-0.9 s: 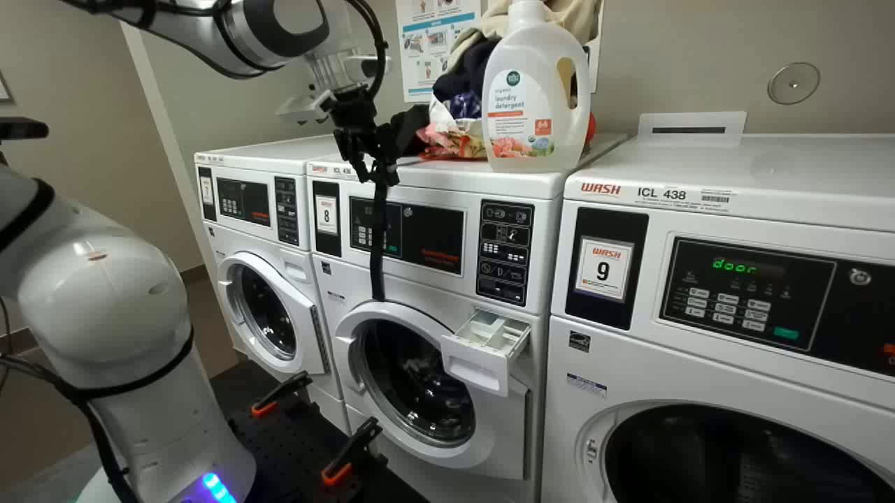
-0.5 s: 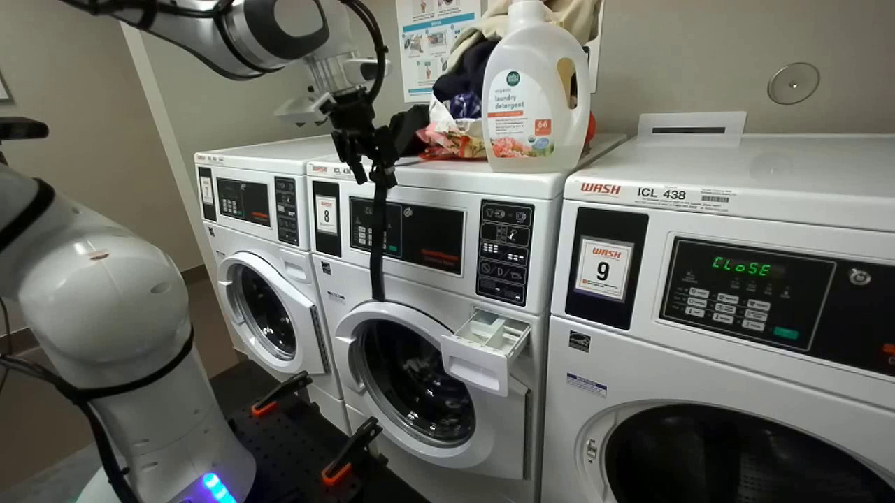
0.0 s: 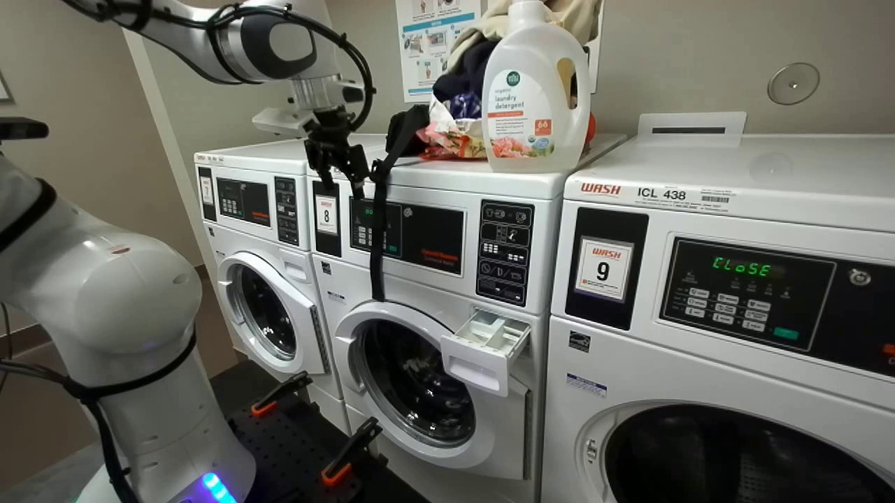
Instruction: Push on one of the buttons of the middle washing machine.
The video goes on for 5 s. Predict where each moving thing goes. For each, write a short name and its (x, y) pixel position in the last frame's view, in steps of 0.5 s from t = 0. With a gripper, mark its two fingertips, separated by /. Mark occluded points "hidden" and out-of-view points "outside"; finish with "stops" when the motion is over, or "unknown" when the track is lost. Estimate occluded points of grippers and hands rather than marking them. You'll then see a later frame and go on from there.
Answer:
gripper: (361, 198)/(333, 190) (328, 210)/(311, 205) (327, 228)/(326, 228) (339, 235)/(339, 235) (344, 232)/(344, 232) (348, 233)/(348, 233) (354, 232)/(353, 232) (357, 233)/(356, 233) (360, 231)/(359, 231) (360, 230)/(359, 230) (351, 239)/(350, 239)

